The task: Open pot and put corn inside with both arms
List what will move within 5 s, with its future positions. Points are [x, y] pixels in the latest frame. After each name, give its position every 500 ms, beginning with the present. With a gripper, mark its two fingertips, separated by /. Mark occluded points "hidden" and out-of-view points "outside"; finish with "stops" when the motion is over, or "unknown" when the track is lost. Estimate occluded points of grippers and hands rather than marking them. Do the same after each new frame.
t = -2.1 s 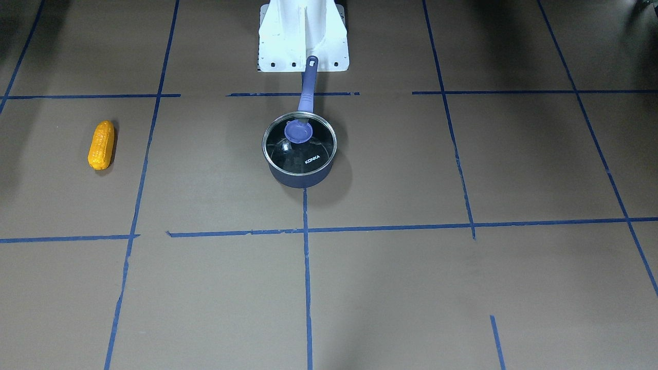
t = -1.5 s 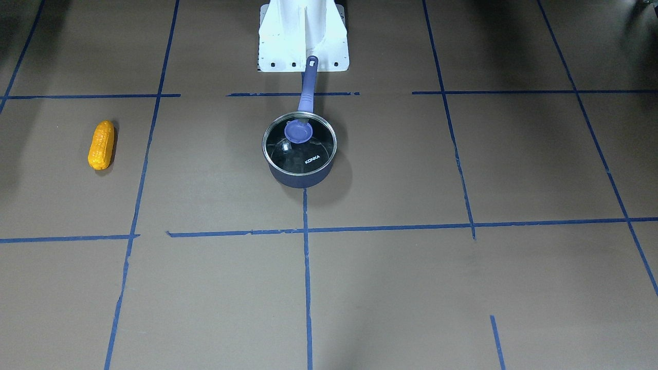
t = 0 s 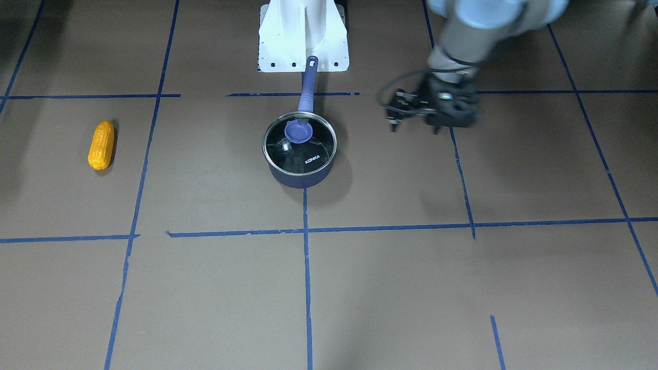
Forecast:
glass lid with blue knob: [299, 143] [299, 143] [299, 143] [299, 143] [299, 143] [298, 142] [319, 137] [349, 132] [397, 143] [423, 151] [415, 152]
robot's left gripper: [441, 134]/[403, 132] [350, 115]/[311, 117] [314, 135]/[275, 139] [318, 141]/[281, 145] [320, 137]/[283, 141] [316, 135]/[282, 137] [309, 130]/[283, 132] [363, 123]/[337, 122] [435, 136]/[410, 131] [435, 149]/[412, 145] [425, 148]/[402, 144]

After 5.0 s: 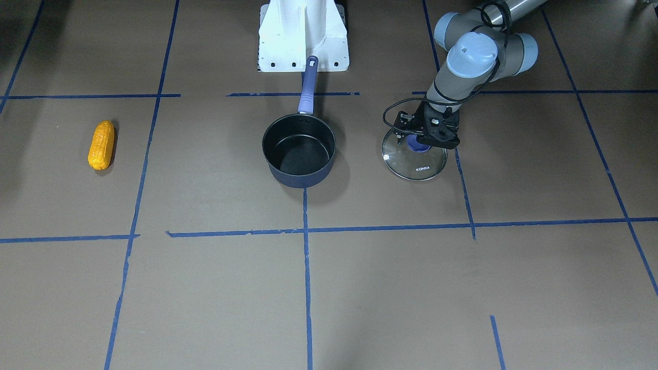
yellow corn cob: [101, 145] [101, 145] [101, 145] [101, 145] [101, 145] [101, 145] [101, 145] [112, 145] [145, 144] [193, 143] [263, 142]
robot's left gripper: [425, 148]/[402, 144] [452, 148]/[418, 141] [576, 156]/[535, 144] outside outside stops
robot's right gripper: outside outside outside outside outside [93, 151]/[58, 156] [119, 147]/[84, 152] [119, 149]/[96, 152] [129, 146]/[115, 149] [219, 143]/[204, 145] [304, 140]/[289, 140]

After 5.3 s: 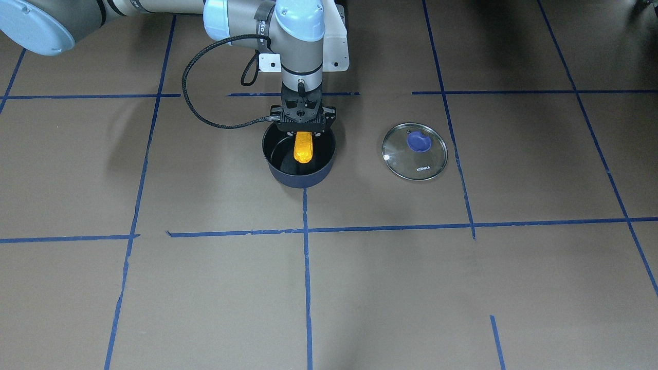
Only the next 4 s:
yellow corn cob: [303, 142] [301, 148] [300, 154] stops
robot's right gripper: [312, 142]/[297, 142] [317, 138]/[282, 138] [256, 172]/[215, 175] [77, 203]/[29, 217] outside outside outside stops

